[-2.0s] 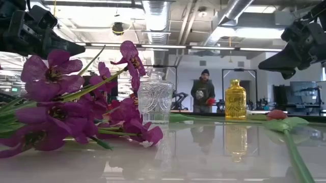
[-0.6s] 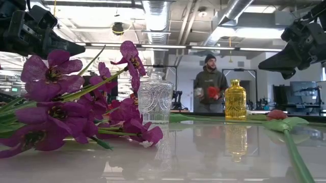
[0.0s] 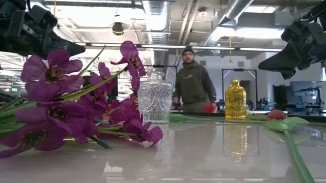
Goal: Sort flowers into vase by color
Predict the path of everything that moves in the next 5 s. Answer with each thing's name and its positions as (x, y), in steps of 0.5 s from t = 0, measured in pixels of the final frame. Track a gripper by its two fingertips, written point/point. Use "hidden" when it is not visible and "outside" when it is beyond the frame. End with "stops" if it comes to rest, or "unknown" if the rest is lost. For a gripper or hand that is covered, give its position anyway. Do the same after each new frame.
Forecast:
robot's left gripper: (83, 50)/(83, 50) (83, 50)/(83, 50) (86, 50)/(86, 50) (89, 49)/(89, 49) (96, 45)/(96, 45) (106, 40)/(107, 39) (109, 39)/(110, 37) (109, 43)/(110, 41) (108, 46)/(109, 45) (108, 48)/(109, 47) (108, 49)/(109, 48)
robot's right gripper: (260, 67)/(259, 69) (260, 67)/(259, 69) (255, 50)/(254, 51) (258, 18)/(256, 21) (252, 9)/(250, 12) (250, 36)/(247, 37) (269, 54)/(264, 54) (282, 74)/(260, 72) (322, 97)/(286, 93) outside outside

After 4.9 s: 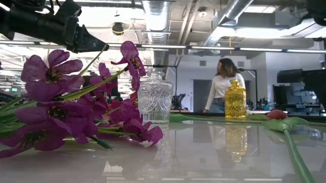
red flower bunch: hidden (305, 109) (294, 75) (275, 18) (230, 5) (221, 10) (221, 10) (229, 12) (236, 17) (236, 22) (233, 27)
pink tulip with green stem: (288, 135) (288, 135) (281, 135) (270, 135) stops
robot's left gripper: (108, 48)/(109, 47) (107, 50)/(108, 49) (108, 50)/(109, 49) (108, 51)/(109, 50) (108, 51)/(109, 50) (108, 48)/(109, 48) (108, 53)/(108, 54) stops
robot's right gripper: outside outside outside (269, 16)/(268, 16) outside (218, 7)/(218, 7) (219, 21)/(219, 21) (227, 32)/(228, 32) (233, 34)/(233, 34) (234, 40)/(234, 41) (230, 49)/(230, 49)

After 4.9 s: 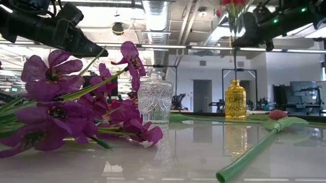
red flower bunch: (235, 25) (227, 34) (227, 45) stops
robot's left gripper: (108, 54)/(107, 53) (107, 55)/(107, 54) (107, 57)/(106, 56) (107, 58)/(106, 57) (104, 64)/(104, 64) (97, 73)/(100, 72) (76, 98)/(81, 97) (71, 106)/(77, 105) (111, 76)/(114, 74) (113, 74)/(116, 73) (114, 74)/(117, 72)
robot's right gripper: (232, 45)/(232, 46) (228, 55)/(229, 57) (233, 57)/(239, 62) (261, 32)/(263, 45) (269, 4)/(266, 24) (239, 23)/(232, 41) (228, 71)/(222, 82) (240, 69)/(230, 78) (266, 75)/(257, 82) (270, 69)/(268, 74) (252, 67)/(254, 68)

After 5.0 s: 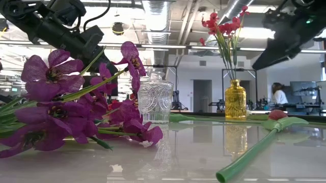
red flower bunch: (227, 45) (227, 45) (227, 45) (226, 45) (231, 27) (216, 10) (189, 10) (166, 14) (166, 18) (165, 26) (162, 32)
robot's left gripper: (114, 74)/(117, 72) (114, 75)/(116, 72) (114, 75)/(116, 72) (114, 75)/(116, 72) (114, 75)/(116, 72) (114, 74)/(116, 72) (114, 74)/(117, 72) (115, 74)/(117, 71) (115, 74)/(116, 72) (114, 75)/(116, 72) (99, 83)/(102, 81)
robot's right gripper: (252, 67)/(254, 68) (237, 67)/(241, 66) (229, 65)/(235, 65) (225, 71)/(228, 71) (228, 46)/(229, 47) outside outside outside (166, 3)/(166, 4) (166, 9)/(167, 20) (180, 12)/(180, 25)

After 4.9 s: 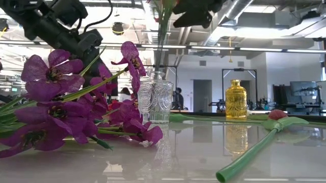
red flower bunch: (163, 32) (160, 36) (162, 38) stops
red flower bunch: (104, 109) (104, 109) (104, 109) (104, 109) (104, 109) (104, 85) (60, 8) (93, 9) (127, 10) (153, 11) (162, 15)
robot's left gripper: (108, 79)/(110, 76) (72, 96)/(78, 97) (63, 108)/(71, 110) (64, 115)/(72, 119) (65, 119)/(67, 120) (93, 77)/(93, 77) outside outside outside outside outside
robot's right gripper: (176, 12)/(176, 26) (196, 20)/(194, 31) (205, 20)/(200, 33) (206, 21)/(201, 34) (218, 23)/(212, 37) (227, 15)/(219, 32) (239, 3)/(225, 24) outside/(207, 15) (207, 5)/(195, 19) (207, 16)/(195, 27) (209, 18)/(196, 29)

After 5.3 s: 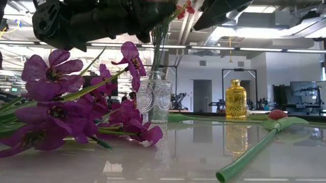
red flower bunch: (164, 18) (166, 23) (161, 25) (162, 27) stops
thin-stemmed flower: hidden hidden hidden hidden hidden hidden (273, 115) (271, 113) (259, 89) (235, 32) (230, 9)
robot's left gripper: (175, 8)/(175, 8) (176, 23)/(176, 20) (164, 28)/(162, 22) (131, 51)/(126, 46) (108, 85)/(105, 83) (111, 83)/(108, 82) (112, 83)/(110, 82) (114, 81)/(113, 80) (114, 81)/(113, 79) (117, 65)/(111, 59) (118, 28)/(112, 21)
robot's right gripper: (208, 17)/(196, 29) (218, 27)/(207, 40) (225, 30)/(214, 44) (245, 47)/(250, 62) (252, 60)/(260, 70) (278, 104)/(285, 99) (278, 122)/(287, 120) (283, 127)/(285, 127) (267, 93)/(267, 93) (233, 27)/(233, 28) outside

